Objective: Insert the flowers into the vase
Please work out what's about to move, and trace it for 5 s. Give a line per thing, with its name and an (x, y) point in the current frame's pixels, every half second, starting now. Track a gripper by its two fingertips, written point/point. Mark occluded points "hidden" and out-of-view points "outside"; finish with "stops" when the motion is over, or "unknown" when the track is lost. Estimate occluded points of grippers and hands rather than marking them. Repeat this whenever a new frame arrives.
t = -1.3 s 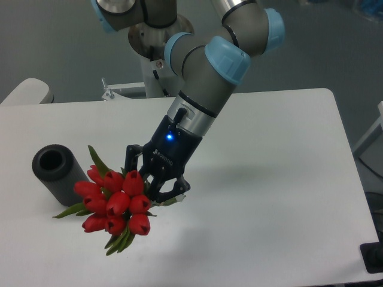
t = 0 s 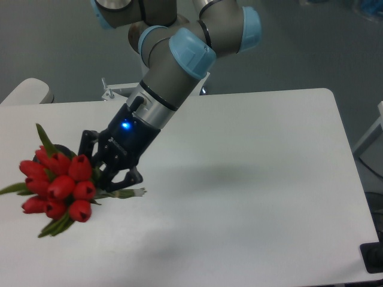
red tulip bouquet: (60, 185) (41, 157) (26, 134) (15, 118) (8, 110) (8, 115) (14, 124) (24, 138) (29, 144) (31, 151) (31, 153)
gripper: (90, 200)/(80, 190) (60, 185)/(51, 173) (31, 147)/(24, 134) (13, 132)/(8, 122) outside outside (12, 142)/(9, 133) (34, 160)/(31, 151) (44, 162)/(40, 150) (57, 171)/(47, 137) (85, 172)/(72, 140)

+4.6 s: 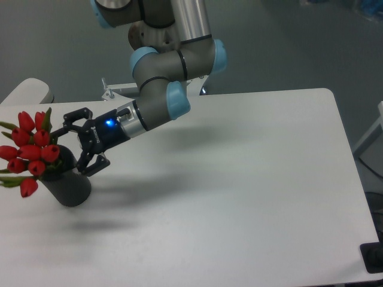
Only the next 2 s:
gripper: (62, 171)/(52, 138) (101, 174)/(86, 144) (174, 181)/(153, 157) (246, 182)/(217, 160) (277, 183)/(247, 161)

